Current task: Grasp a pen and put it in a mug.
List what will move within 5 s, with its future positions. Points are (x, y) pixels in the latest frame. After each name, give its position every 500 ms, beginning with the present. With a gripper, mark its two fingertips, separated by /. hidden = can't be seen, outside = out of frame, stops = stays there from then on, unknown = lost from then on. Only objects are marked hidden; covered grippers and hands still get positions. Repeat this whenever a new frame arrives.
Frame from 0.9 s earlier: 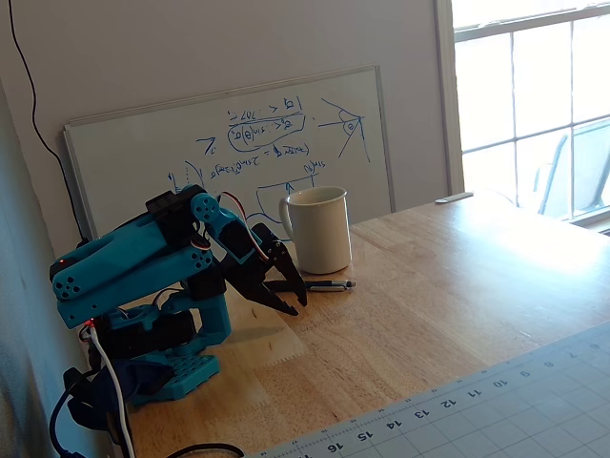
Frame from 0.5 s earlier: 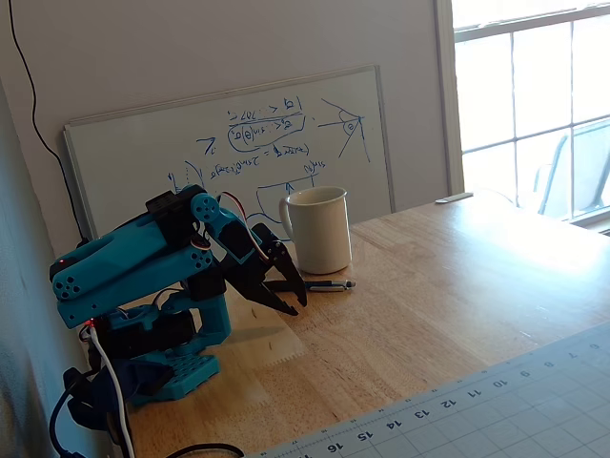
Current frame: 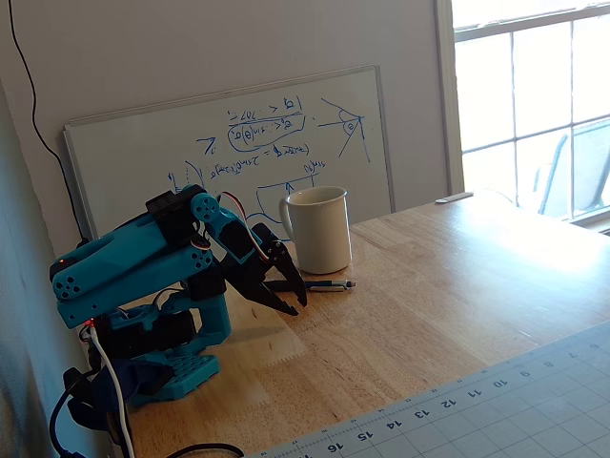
black and silver pen: (301, 285) (301, 285) (301, 285) (301, 285) (301, 285) (301, 285) (301, 285) (301, 285) (301, 285) (297, 292) (293, 298)
black robot gripper: (297, 314)/(305, 305) (297, 314)/(305, 305) (287, 281)/(295, 275) (294, 259)/(300, 252) (282, 258)/(285, 251) (302, 272)/(305, 263) (299, 274)/(302, 264) (295, 289)/(302, 267) (293, 302)/(299, 281) (294, 300)/(297, 288) (293, 301)/(295, 293)

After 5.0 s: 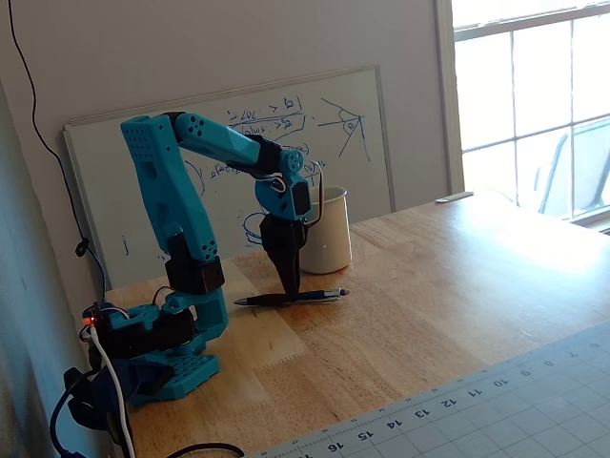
black and silver pen: (293, 298) (324, 223) (342, 157) (335, 129) (316, 159) (320, 200) (323, 217) stops
black robot gripper: (293, 301)/(295, 293) (325, 228)/(327, 221) (346, 159)/(344, 153) (340, 125)/(334, 123) (320, 155)/(313, 152) (309, 175)/(295, 173) (317, 157)/(305, 155) (339, 157)/(333, 152) (359, 200)/(357, 195) (342, 262)/(342, 256) (321, 306)/(323, 299)

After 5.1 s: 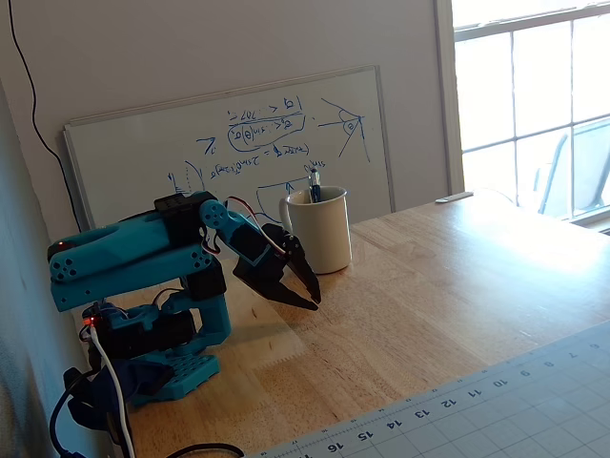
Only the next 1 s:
black robot gripper: (317, 309)/(319, 302) (301, 323)/(305, 316) (301, 323)/(305, 316)

